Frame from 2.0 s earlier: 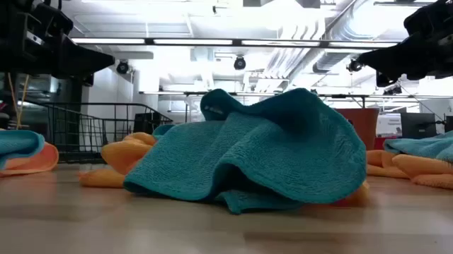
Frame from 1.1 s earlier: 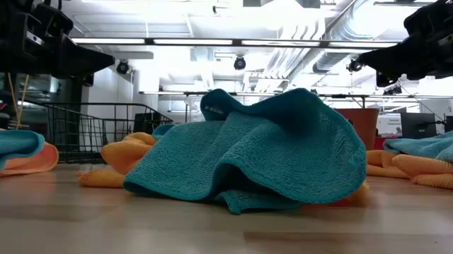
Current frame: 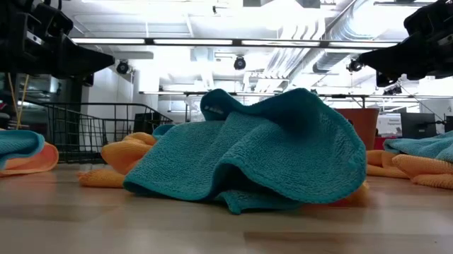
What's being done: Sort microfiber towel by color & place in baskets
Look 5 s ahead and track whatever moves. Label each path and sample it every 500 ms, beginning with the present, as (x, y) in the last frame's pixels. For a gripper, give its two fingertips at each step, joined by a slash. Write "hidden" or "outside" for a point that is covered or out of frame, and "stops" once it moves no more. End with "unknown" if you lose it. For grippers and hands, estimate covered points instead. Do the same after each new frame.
teal microfiber towel: (13, 145) (13, 145) (13, 145) (13, 145) (13, 145) (13, 146) (13, 146) (34, 116) (60, 78) (87, 40) (96, 54)
robot's left gripper: (114, 61)/(113, 60) (114, 56)/(114, 55) outside (75, 27)/(72, 17) outside (30, 131)/outside (32, 147)/(9, 143) (30, 108)/(29, 108) outside outside (138, 16)/(138, 16)

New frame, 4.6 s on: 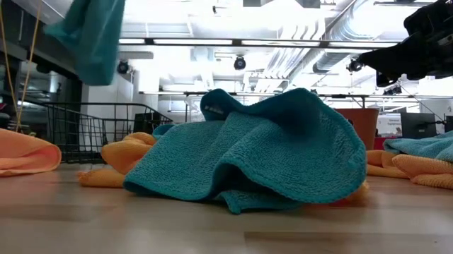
teal microfiber towel: (92, 32) (97, 59) (102, 86) (107, 103) (113, 117) (116, 125) (115, 127) stops
teal microfiber towel: (253, 152) (253, 152) (253, 152) (253, 152) (253, 152) (253, 152) (253, 152) (253, 152) (240, 150) (198, 67) (171, 66)
robot's left gripper: outside (133, 26)/(133, 26) (124, 34)/(124, 34) (132, 78)/(132, 78) (126, 78)/(129, 78) (144, 46)/(148, 31) (175, 68)/(155, 69) (231, 90)/(214, 92) (230, 105)/(227, 110) outside outside

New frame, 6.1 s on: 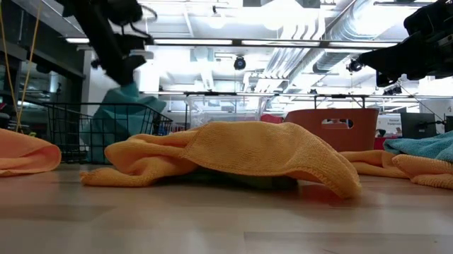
teal microfiber towel: (430, 147) (430, 147) (430, 147) (430, 147) (430, 147) (430, 147) (430, 147) (430, 147) (430, 147) (429, 145) (398, 116)
robot's left gripper: (135, 93)/(135, 93) (111, 107)/(115, 108) (122, 74)/(130, 70) (132, 54)/(140, 44) outside outside outside outside outside outside outside
robot's right gripper: (360, 60)/(360, 60) (360, 60)/(360, 60) (360, 60)/(360, 60) (360, 60)/(360, 60) (359, 60)/(359, 60) outside outside outside (419, 101)/(432, 105) (443, 134)/outside (422, 76)/(423, 76)

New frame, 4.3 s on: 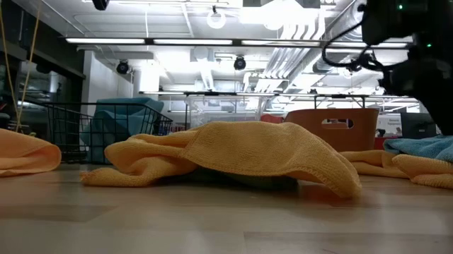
teal microfiber towel: (430, 147) (427, 142) (311, 42) (223, 35) (150, 57) (114, 91) (112, 107) (110, 116) stops
robot's left gripper: outside outside outside outside outside outside outside outside (158, 11)/outside (162, 17)/outside (162, 17)/outside
robot's right gripper: (447, 135)/outside outside outside outside (146, 10)/(146, 10) (129, 65)/(133, 74) (150, 40)/(165, 58) (234, 32)/(241, 44) (285, 35)/(297, 70) (261, 80)/(293, 121) (260, 117)/(285, 139)

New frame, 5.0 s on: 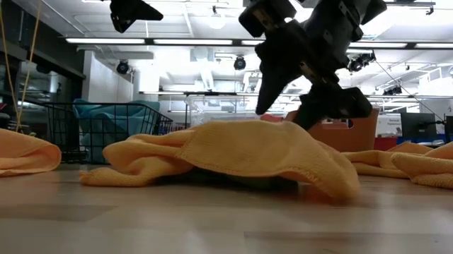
orange microfiber towel: (226, 155) (239, 86) (234, 33) (231, 56) (229, 98) (227, 140) stops
orange microfiber towel: (403, 164) (403, 164) (403, 164) (403, 164) (403, 164) (403, 164) (403, 164) (403, 164) (404, 163) (329, 104) (236, 30)
robot's left gripper: (162, 17)/outside outside outside outside outside outside outside outside outside outside outside
robot's right gripper: (260, 117)/(285, 139) (259, 5)/(260, 6) outside (231, 49)/(231, 49) (228, 85)/(228, 85) (221, 71)/(231, 79) (290, 33)/(290, 55) outside outside outside outside

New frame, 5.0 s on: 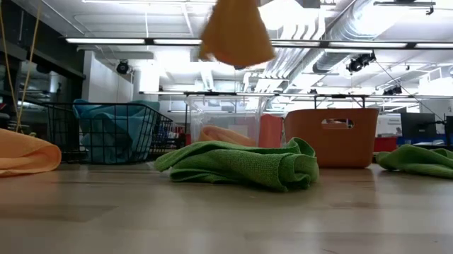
orange microfiber towel: (236, 30) (222, 99) (230, 118) stops
orange microfiber towel: (20, 153) (20, 153) (20, 153) (20, 153) (20, 153) (20, 153) (20, 153) (20, 153) (20, 152) (88, 78) (201, 53)
robot's left gripper: outside outside outside outside outside outside (10, 97)/(4, 93) outside outside outside outside
robot's right gripper: outside (217, 62)/(217, 62) (239, 82)/(239, 82) (222, 90)/(223, 91) (224, 85)/(234, 88) (242, 55)/(254, 62) (278, 24)/(287, 28) (307, 38)/(317, 42) (323, 55)/(339, 66) (317, 40)/(332, 55) (313, 37)/(328, 51)

